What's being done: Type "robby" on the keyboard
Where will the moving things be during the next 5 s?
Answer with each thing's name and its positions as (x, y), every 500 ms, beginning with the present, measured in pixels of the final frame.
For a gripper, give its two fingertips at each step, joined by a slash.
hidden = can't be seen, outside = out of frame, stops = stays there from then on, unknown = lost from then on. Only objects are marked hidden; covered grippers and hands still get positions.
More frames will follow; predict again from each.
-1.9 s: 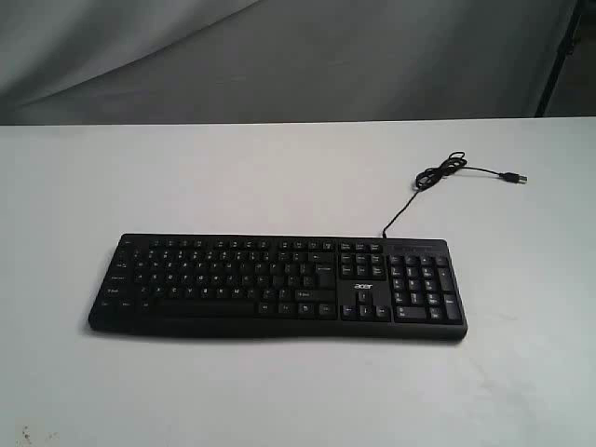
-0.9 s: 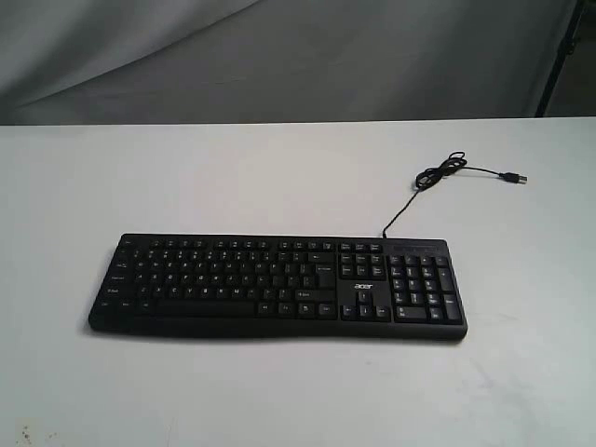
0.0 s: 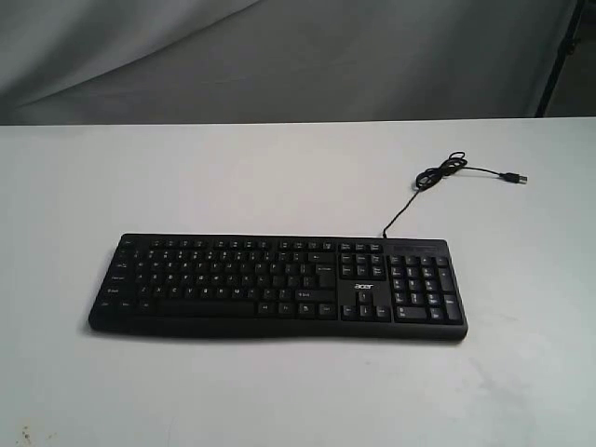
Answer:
robot's right gripper: outside outside outside outside (331, 79)/(331, 79) (219, 174)/(219, 174) (167, 219)/(167, 219) (174, 243)/(174, 243) (175, 253)/(175, 253) (176, 248)/(176, 248) (171, 235)/(171, 235)

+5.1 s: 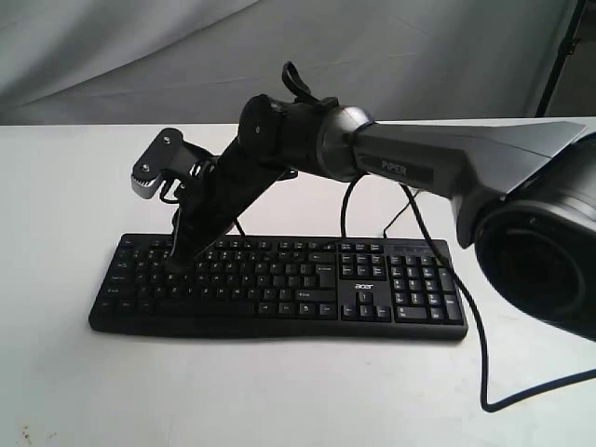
robot's right gripper: (174, 240)/(174, 240) (179, 254)/(179, 254) (177, 254)/(177, 254) (175, 262)/(175, 262) (183, 237)/(183, 237) (232, 244)/(232, 244) (248, 253)/(248, 253) (253, 250)/(253, 250) (253, 251)/(253, 251) (251, 257)/(251, 257) (251, 257)/(251, 257)

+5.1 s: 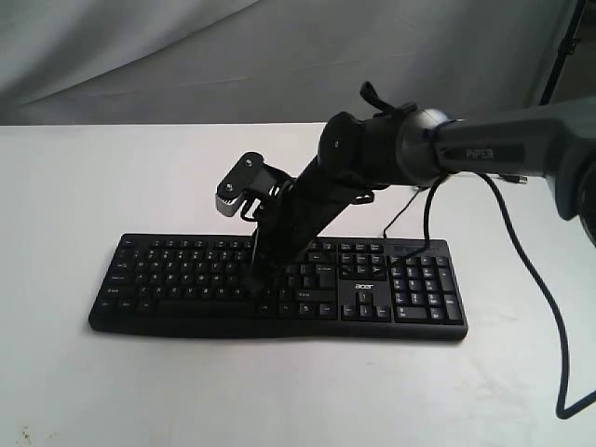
robot's right gripper: (252, 261)/(252, 261) (247, 245)/(247, 245) (202, 262)/(202, 262) (191, 276)/(191, 276) (196, 289)/(196, 289) (193, 275)/(193, 275) (198, 287)/(198, 287) (192, 259)/(192, 259) (210, 252)/(210, 252) (202, 245)/(202, 245) (206, 255)/(206, 255)

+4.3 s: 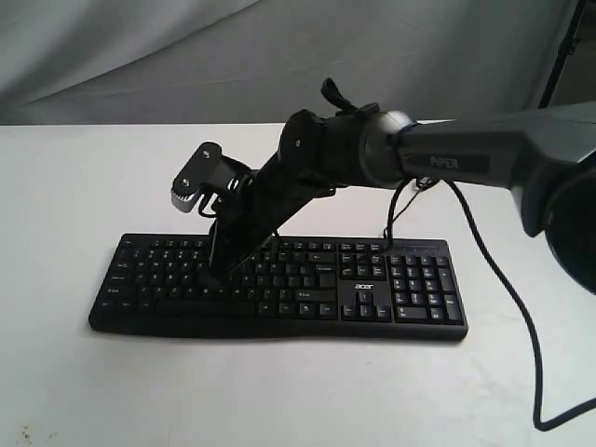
robot's right gripper: (210, 250)/(210, 250) (204, 251)/(204, 251) (208, 255)/(208, 255) (208, 254)/(208, 254) (208, 253)/(208, 253) (209, 262)/(209, 262) (197, 218)/(197, 218) (188, 162)/(188, 162) outside outside outside

